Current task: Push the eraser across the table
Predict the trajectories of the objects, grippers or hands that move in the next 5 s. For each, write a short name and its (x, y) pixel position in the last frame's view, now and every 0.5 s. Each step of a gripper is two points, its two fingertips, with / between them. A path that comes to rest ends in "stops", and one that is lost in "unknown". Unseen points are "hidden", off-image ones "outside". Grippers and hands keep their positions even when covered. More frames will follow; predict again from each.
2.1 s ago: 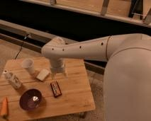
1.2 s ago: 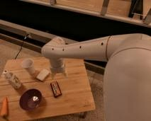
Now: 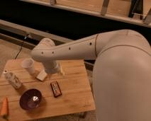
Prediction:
robot's right gripper: (51, 80)/(64, 77) (53, 81)/(56, 80) (51, 83)/(52, 83) (51, 86)/(52, 85) (52, 88)/(53, 87) (50, 89)/(51, 88) (50, 89)/(51, 88) (50, 90)/(51, 89) (50, 93)/(51, 92) (50, 92)/(51, 91) (50, 91)/(51, 90)

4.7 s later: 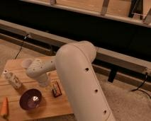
black and orange eraser: (56, 89) (57, 89) (57, 89) (64, 88) (70, 87) (75, 87) (78, 87) (80, 87) hidden hidden hidden
robot's right gripper: (49, 91)/(50, 90) (50, 91)/(51, 90) (52, 91)/(53, 90) (59, 89)/(60, 88) (65, 89)/(66, 88) (74, 87)/(75, 87) (77, 86)/(78, 86) (73, 86)/(73, 86) (67, 87)/(68, 86) (70, 89)/(71, 89) (73, 91)/(74, 90)

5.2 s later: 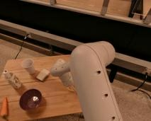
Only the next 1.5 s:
robot's right gripper: (74, 91)/(75, 90) (76, 89)/(77, 89) (75, 89)/(76, 88) (79, 90)/(80, 90)

